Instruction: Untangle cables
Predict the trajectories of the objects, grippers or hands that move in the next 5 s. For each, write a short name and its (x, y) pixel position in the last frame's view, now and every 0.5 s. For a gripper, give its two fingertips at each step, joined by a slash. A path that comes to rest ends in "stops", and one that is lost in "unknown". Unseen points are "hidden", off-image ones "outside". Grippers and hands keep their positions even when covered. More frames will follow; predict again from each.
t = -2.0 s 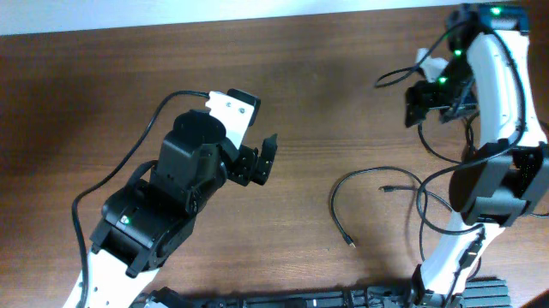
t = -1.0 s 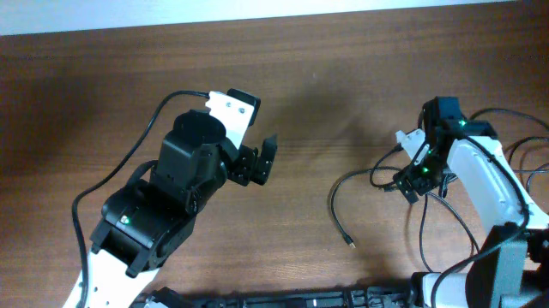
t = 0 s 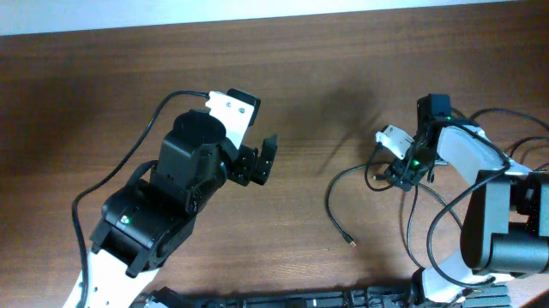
black cable: (398, 213) (383, 129) (386, 57) (461, 33) (476, 82) stops
robot's right gripper: (390, 183)/(408, 161) (373, 174)/(374, 174) outside (517, 4)/(517, 4) (495, 55)/(501, 94) (446, 22)/(477, 46) (362, 51)/(408, 49) (363, 54)/(409, 52) (363, 75)/(408, 73) (378, 75)/(430, 73) (398, 87)/(451, 91)

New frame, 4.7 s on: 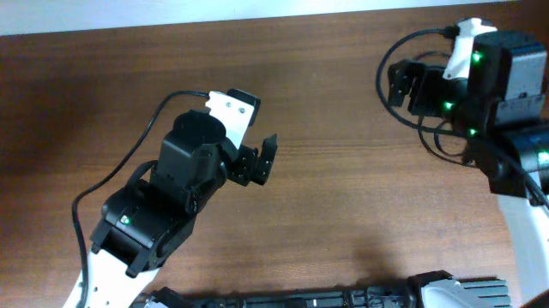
robot's left gripper: (224, 115)/(275, 137) (224, 115)/(275, 137) (224, 115)/(275, 137) (224, 115)/(275, 137) (224, 115)/(275, 137) (224, 115)/(275, 137) (224, 115)/(275, 137) (179, 149)/(230, 163) (157, 166)/(208, 177) (153, 173)/(202, 178) (152, 181)/(198, 182)
robot's right gripper: (390, 70)/(443, 77) (387, 109)/(438, 104) (379, 130)/(427, 121) (372, 165)/(416, 157) (374, 171)/(418, 162) stops

